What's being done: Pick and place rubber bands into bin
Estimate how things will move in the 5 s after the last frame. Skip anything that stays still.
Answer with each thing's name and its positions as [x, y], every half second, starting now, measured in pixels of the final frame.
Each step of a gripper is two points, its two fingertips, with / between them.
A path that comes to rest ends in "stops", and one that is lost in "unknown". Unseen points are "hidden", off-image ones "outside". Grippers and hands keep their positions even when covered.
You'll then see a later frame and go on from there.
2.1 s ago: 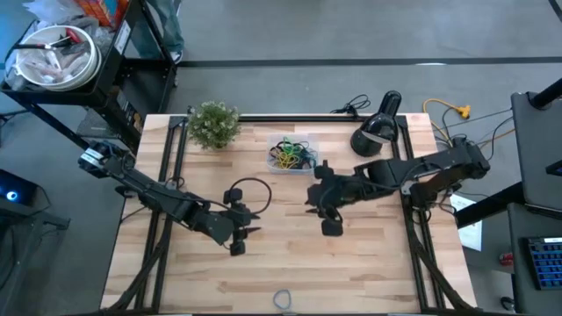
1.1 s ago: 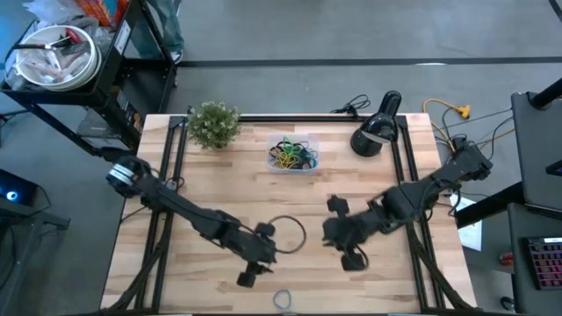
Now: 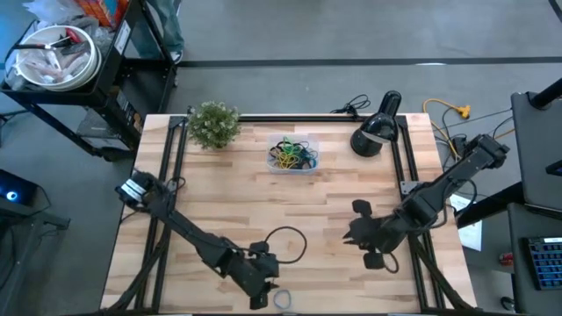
robot's left gripper: [278, 278]/[278, 286] [277, 282]/[277, 291] [284, 289]/[284, 298] [280, 285]/[280, 293] [282, 287]/[283, 296] [283, 287]/[283, 296] [282, 287]/[283, 295] [283, 288]/[283, 296] [283, 287]/[283, 295] [281, 287]/[281, 294] [279, 288]/[279, 288]

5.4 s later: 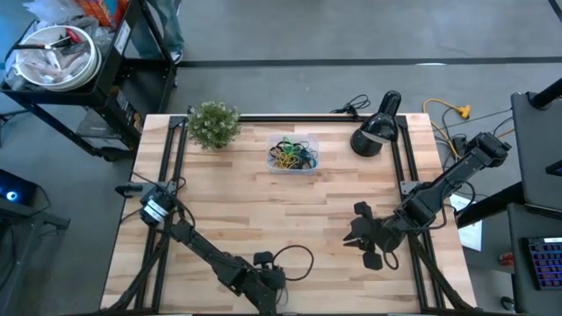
light blue-gray rubber band: [280, 297] [284, 281] [287, 258] [290, 218] [291, 172] [292, 153] stops
robot's left gripper: [281, 285]/[281, 285] [287, 277]/[287, 277] [288, 252]/[288, 252] [293, 220]/[293, 220] [288, 164]/[288, 164] [286, 145]/[286, 145] [288, 146]/[289, 148] [295, 156]/[298, 161] [294, 169]/[293, 177] [271, 167]/[269, 176] [257, 166]/[256, 174]
robot's right gripper: [344, 244]/[344, 241] [343, 245]/[343, 242] [342, 246]/[341, 243] [340, 245]/[340, 242] [336, 239]/[336, 236] [332, 242]/[332, 239] [331, 243]/[331, 240] [327, 246]/[327, 243] [331, 214]/[331, 211] [339, 181]/[339, 178] [344, 175]/[344, 172]

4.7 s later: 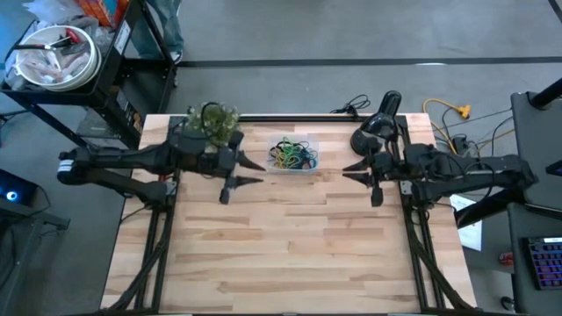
robot's left gripper: [266, 168]/[264, 176] [250, 169]/[249, 177] [231, 167]/[231, 175] [222, 173]/[221, 181] [215, 177]/[214, 184] [217, 186]/[215, 193] [217, 188]/[216, 195] [219, 189]/[217, 196] stops
robot's right gripper: [342, 174]/[342, 171] [347, 173]/[347, 170] [362, 171]/[362, 168] [368, 172]/[368, 169] [367, 176]/[366, 173] stops

